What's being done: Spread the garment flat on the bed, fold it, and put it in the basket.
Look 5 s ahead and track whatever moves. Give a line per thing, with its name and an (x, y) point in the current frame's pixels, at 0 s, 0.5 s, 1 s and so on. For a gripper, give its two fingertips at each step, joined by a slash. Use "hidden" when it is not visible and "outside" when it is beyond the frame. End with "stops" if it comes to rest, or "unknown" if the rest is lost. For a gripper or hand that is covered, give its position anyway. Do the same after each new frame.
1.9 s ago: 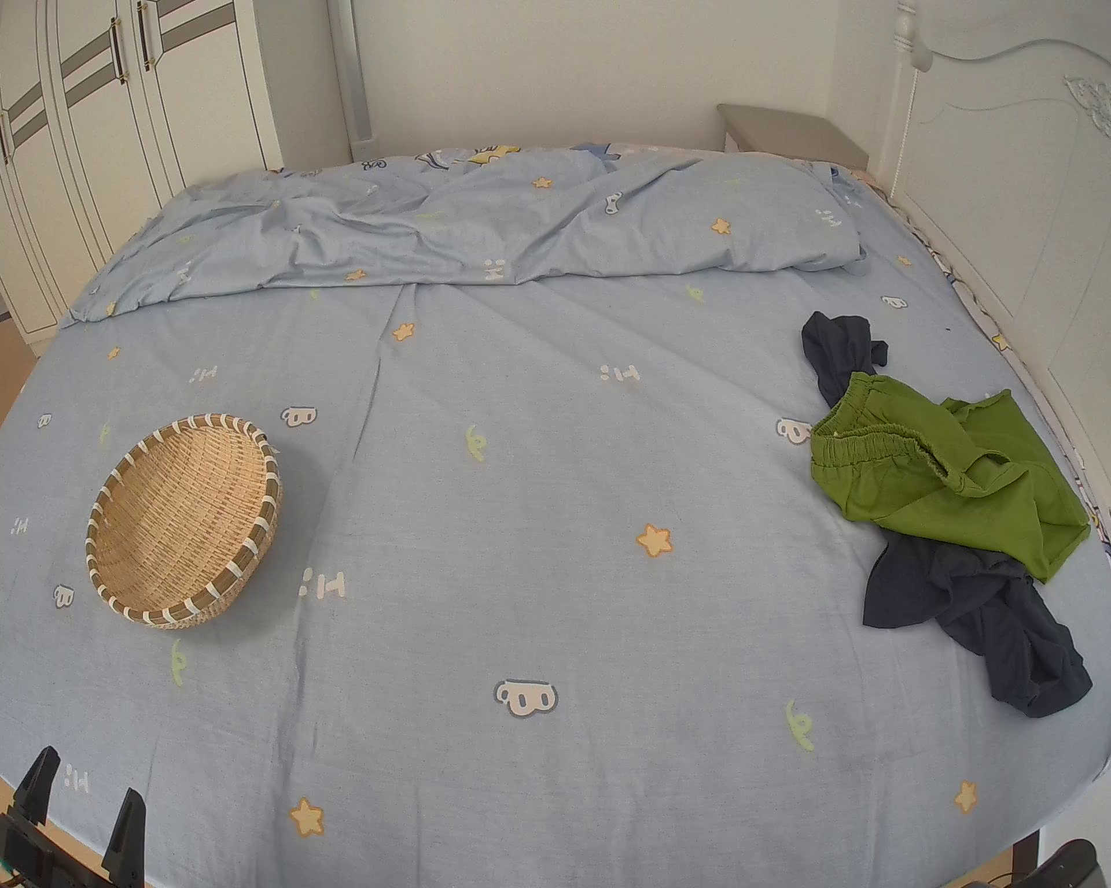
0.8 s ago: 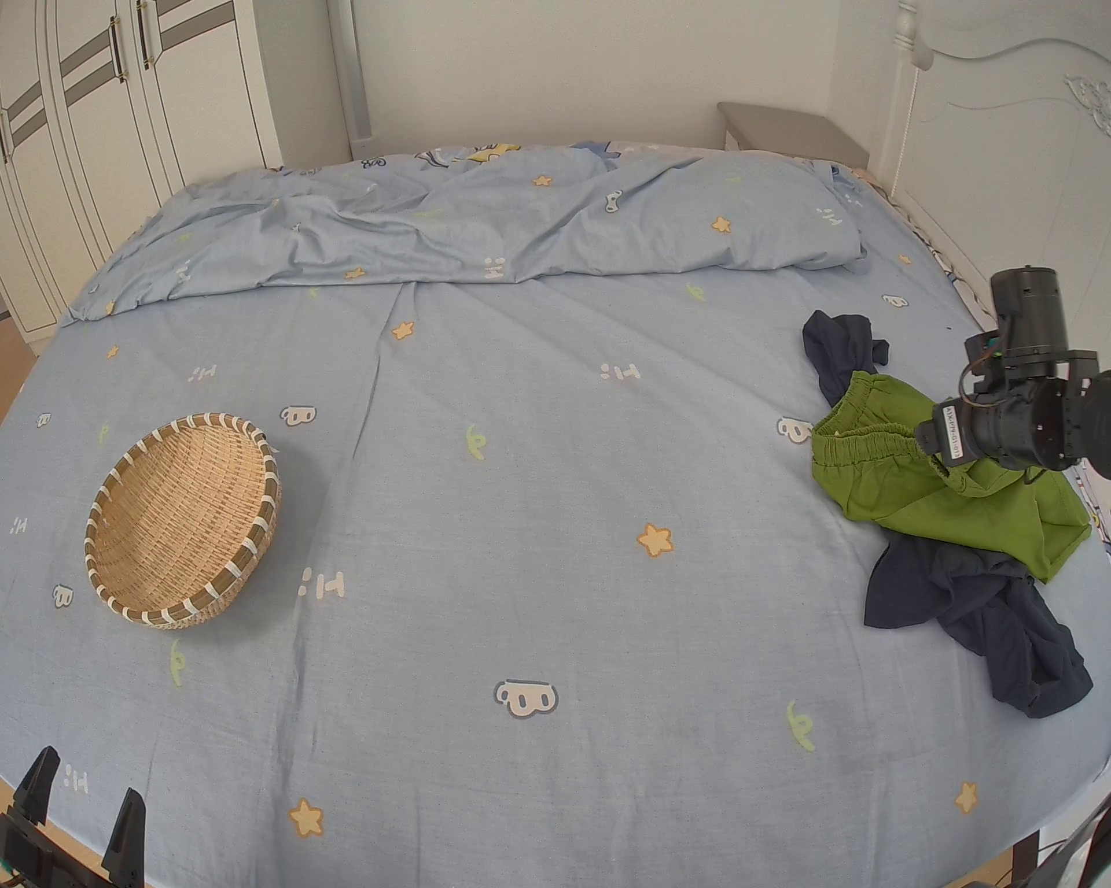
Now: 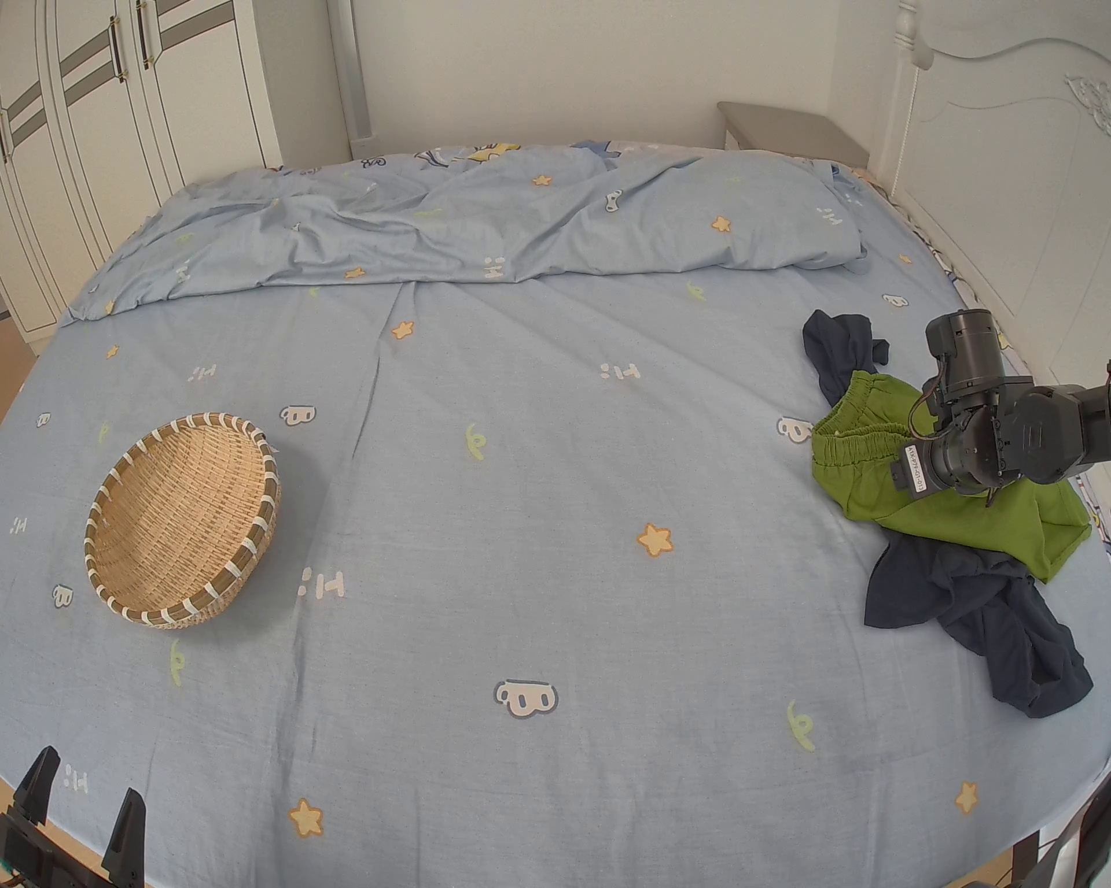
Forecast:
green drawstring shorts: (946, 472) (948, 472) (944, 456) (837, 507) (719, 589) (660, 668) (670, 683) stops
robot's left gripper: (50, 743)/(128, 787) (50, 743)/(128, 787) (50, 743)/(128, 787) (50, 743)/(128, 787) (50, 743)/(128, 787) (50, 743)/(128, 787) (50, 743)/(128, 787) (50, 742)/(129, 788) (20, 687)/(56, 748) (271, 779)/(307, 819) (361, 841)/(413, 865)
robot's right gripper: (893, 474)/(963, 444) (929, 465)/(937, 461) (898, 449)/(908, 447) (734, 442)/(749, 443) (458, 593)/(479, 592) (372, 662)/(490, 648) (447, 648)/(597, 632) (813, 647)/(887, 635) (904, 654)/(947, 642) (880, 644)/(927, 634) (866, 636)/(915, 629)

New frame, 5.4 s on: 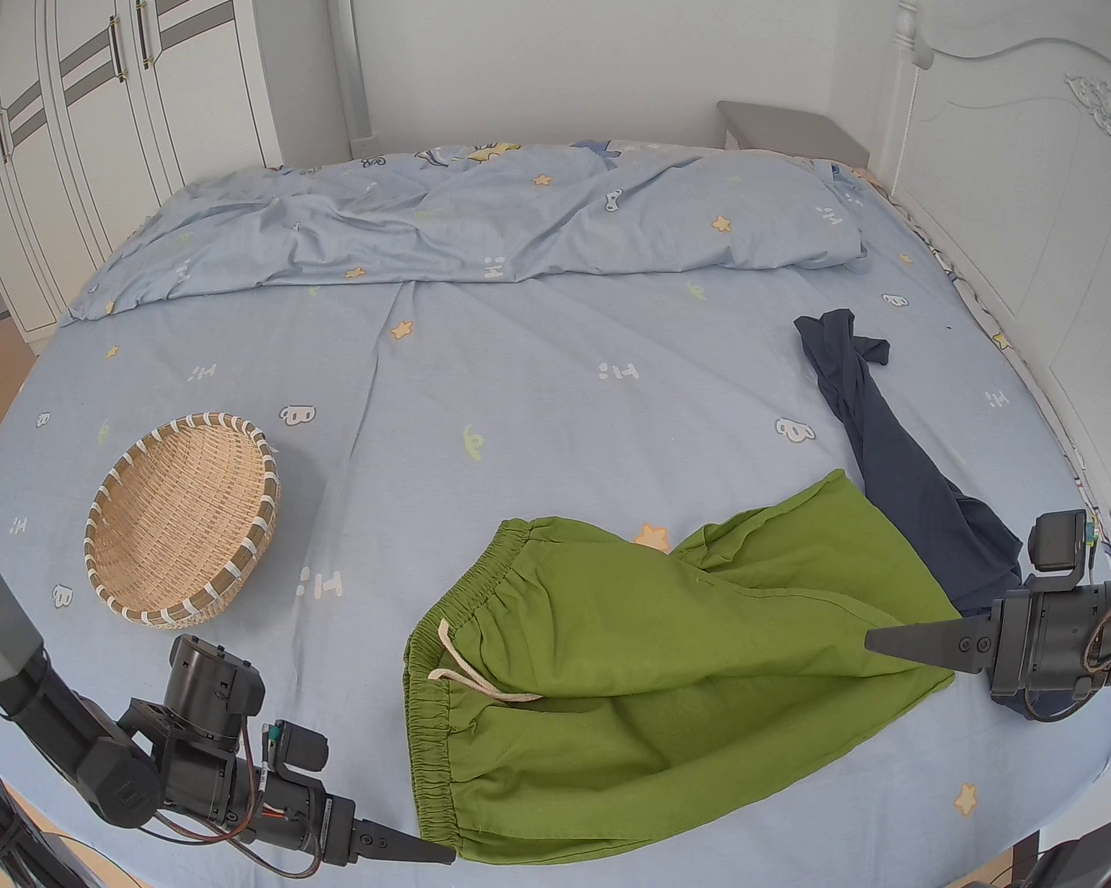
green drawstring shorts: (670, 683) (670, 684) (660, 682) (620, 681) (572, 690) (571, 690) (571, 690) (571, 691) (570, 695) (566, 710) (567, 724)
robot's left gripper: (391, 831)/(446, 849) (432, 811)/(489, 820) (447, 827)/(454, 827) (336, 779)/(340, 775) (282, 777)/(286, 774) (282, 776)/(285, 772) (282, 775)/(285, 771) (282, 775)/(286, 772) (279, 774)/(282, 771) (281, 812)/(285, 808) (267, 825)/(272, 824)
robot's right gripper: (864, 642)/(910, 634) (863, 646)/(909, 638) (862, 640)/(908, 635) (872, 680)/(912, 675) (855, 822)/(904, 789) (830, 830)/(876, 796) (807, 802)/(851, 776) (797, 804)/(840, 781) (827, 794)/(831, 792) (848, 829)/(852, 827) (857, 854)/(861, 851)

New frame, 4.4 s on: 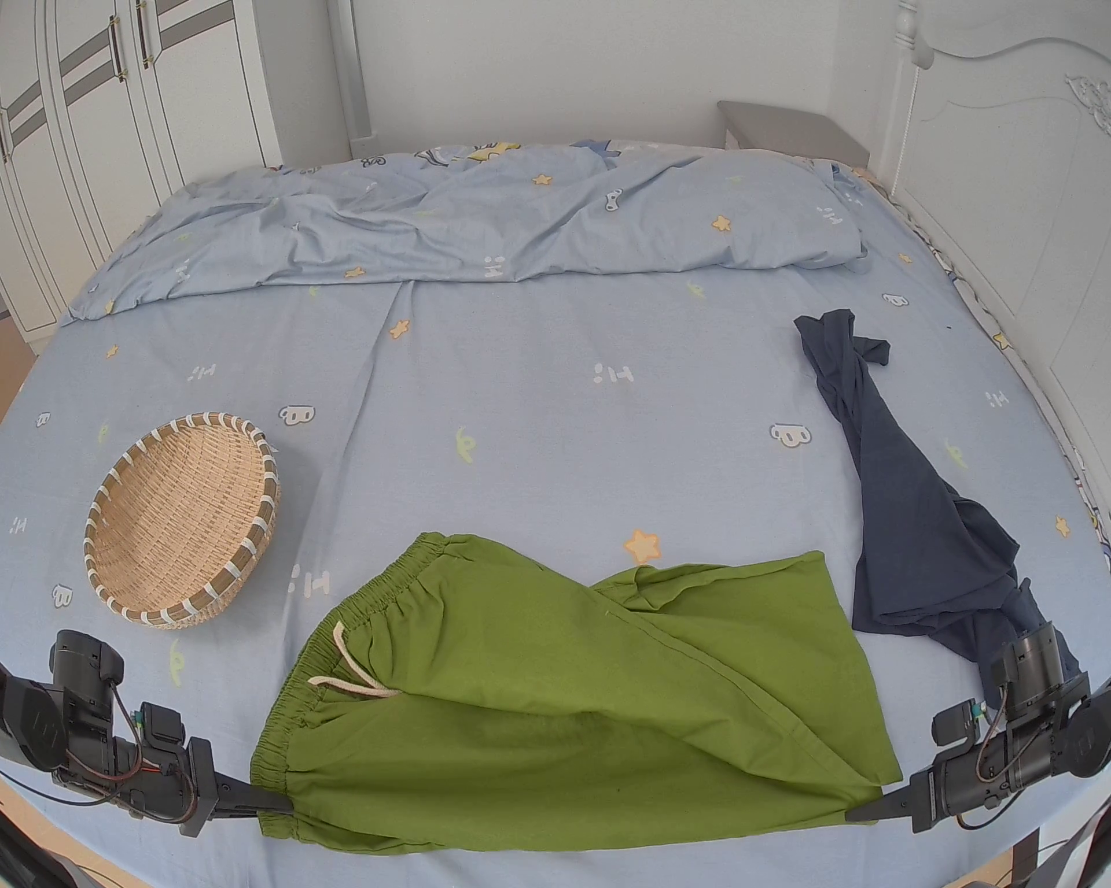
green drawstring shorts: (566, 708) (567, 721) (568, 734) (569, 748) (569, 748) (569, 748) (569, 748) (569, 748) (569, 750) (564, 740) (557, 730)
robot's left gripper: (281, 802)/(284, 798) (266, 821)/(271, 820) (273, 837)/(278, 836) (256, 846)/(303, 836) (213, 765)/(258, 749) (256, 579)/(305, 562) (365, 518)/(427, 509) (403, 562)/(470, 552) (442, 579)/(447, 578) (408, 548)/(412, 547) (365, 514)/(369, 512)
robot's right gripper: (843, 817)/(847, 815) (857, 849)/(861, 847) (858, 860)/(861, 858) (834, 869)/(877, 846) (853, 838)/(895, 813) (895, 709)/(938, 679) (896, 629)/(939, 596) (890, 636)/(934, 602) (890, 636)/(934, 602) (883, 640)/(928, 607) (867, 659)/(913, 632)

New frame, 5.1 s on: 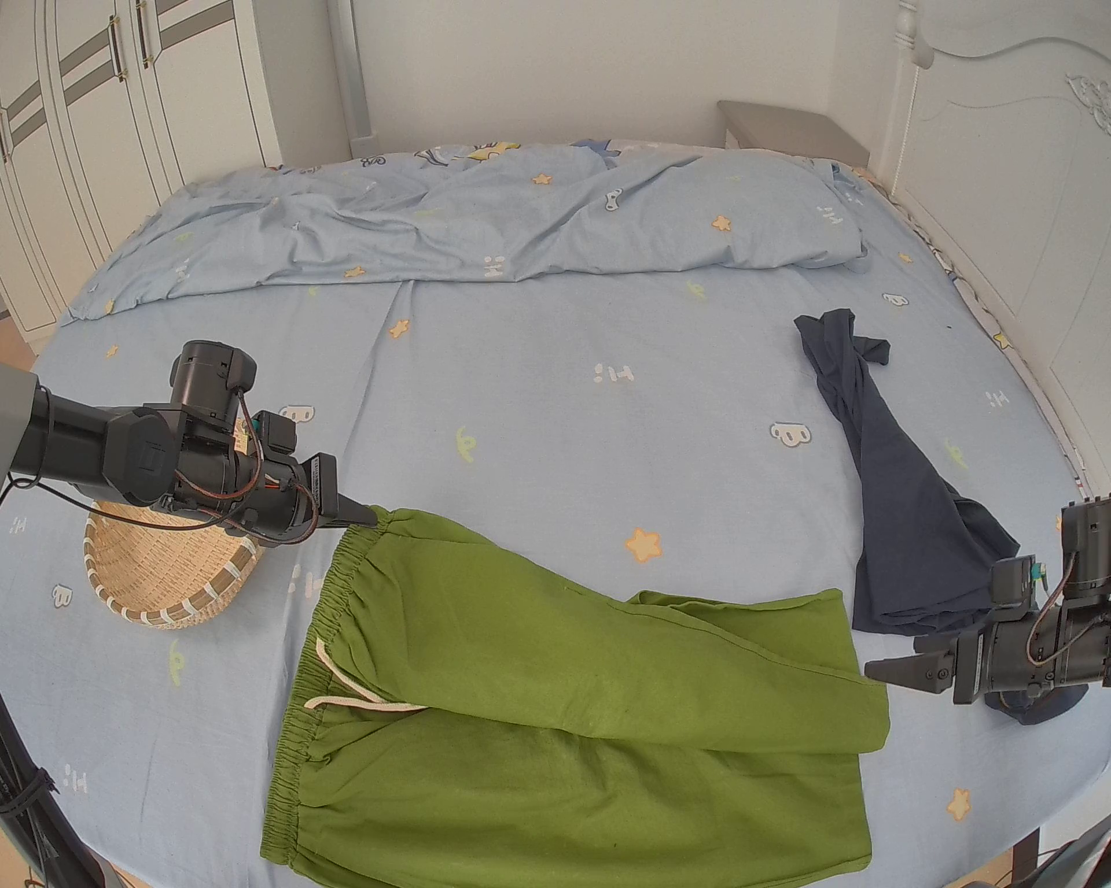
green drawstring shorts: (555, 728) (555, 728) (555, 728) (555, 728) (557, 725) (564, 711) (571, 696) (576, 669) (575, 640) stops
robot's left gripper: (365, 514)/(369, 512) (366, 514)/(370, 512) (366, 516)/(371, 514) (368, 516)/(372, 515) (369, 517)/(373, 516) (367, 518)/(371, 516) (357, 509)/(361, 507) (336, 476)/(340, 474) (310, 442)/(314, 440) stops
robot's right gripper: (863, 671)/(909, 645) (852, 703)/(892, 689) (832, 717)/(872, 705) (829, 702)/(867, 694) (855, 690)/(857, 690) (858, 677)/(861, 676) (845, 549)/(848, 550) (826, 402)/(830, 404) (798, 370)/(802, 371) (781, 352)/(785, 353) (768, 364)/(772, 366)

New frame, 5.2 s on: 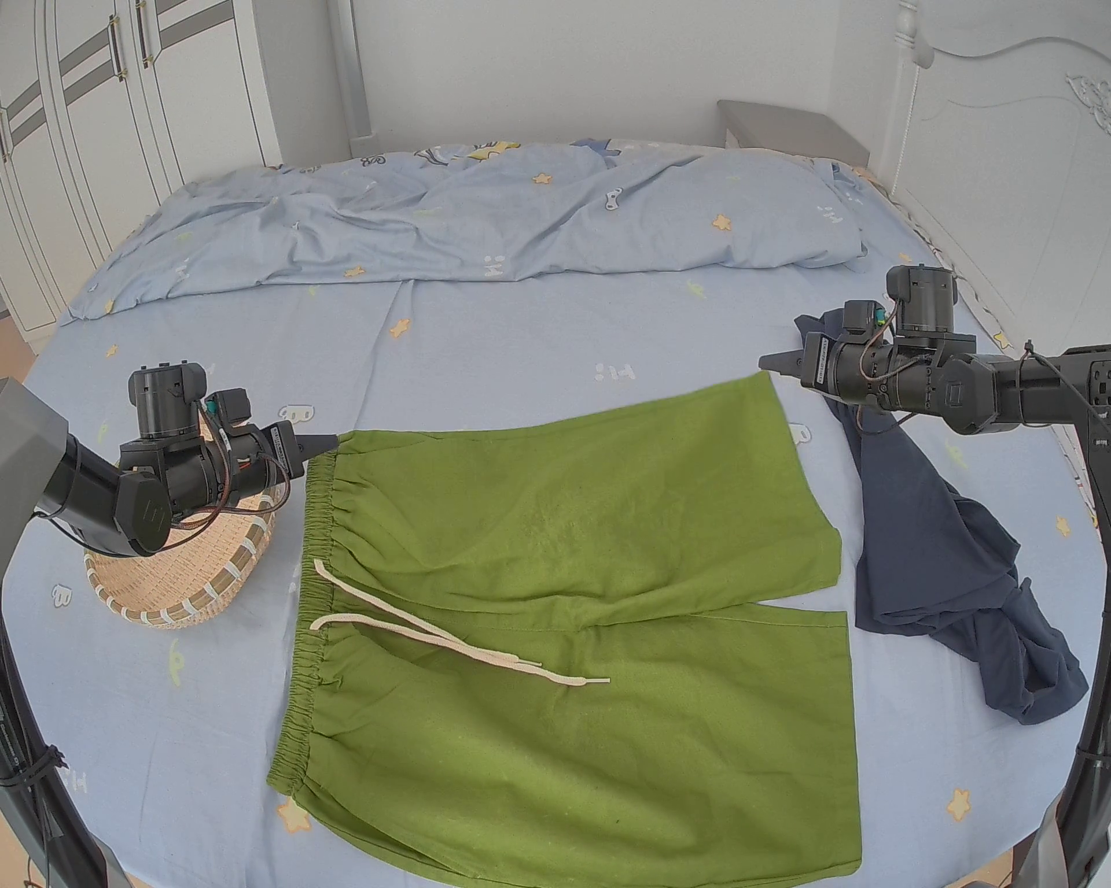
robot's left gripper: (309, 443)/(331, 436) (301, 424)/(358, 406) (297, 454)/(352, 412) (284, 718)/(320, 678) (269, 776)/(309, 758) (278, 810)/(322, 797) (281, 793)/(324, 772) (299, 773)/(303, 771) (276, 760)/(280, 758) stops
robot's right gripper: (755, 365)/(777, 373) (750, 359)/(802, 378) (809, 451)/(861, 475) (850, 611)/(899, 622) (852, 632)/(901, 639) (850, 637)/(899, 644) (849, 639)/(898, 646) (851, 691)/(900, 694) (831, 821)/(875, 809) (811, 871)/(856, 853) (790, 882)/(836, 860)

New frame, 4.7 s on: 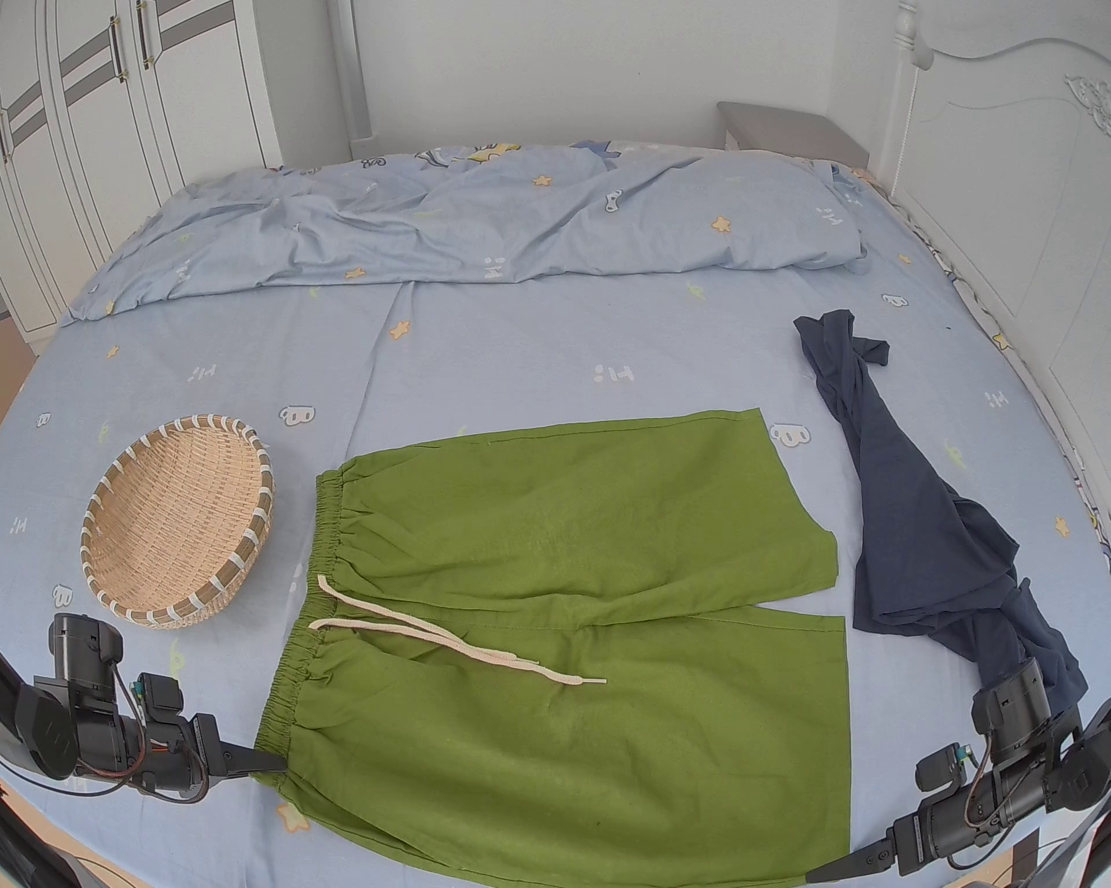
green drawstring shorts: (566, 650) (566, 650) (566, 650) (566, 650) (569, 652) (574, 602) (576, 564) (579, 532) (578, 511) (575, 509) (568, 518)
robot's left gripper: (274, 758)/(278, 756) (275, 761)/(279, 758) (274, 760)/(278, 757) (275, 760)/(279, 758) (291, 790)/(295, 786) (283, 697)/(287, 689) (273, 560)/(277, 550) (279, 502)/(283, 493) (291, 482)/(295, 474) (292, 476)/(296, 467) (296, 492)/(313, 458)
robot's right gripper: (803, 879)/(849, 858) outside/(833, 865) outside/(829, 866) (814, 875)/(818, 873) (841, 821)/(845, 820) (893, 620)/(896, 620) (879, 445)/(882, 448) (835, 391)/(839, 395) (804, 372)/(807, 375) (788, 369)/(792, 372) (763, 373)/(801, 400)

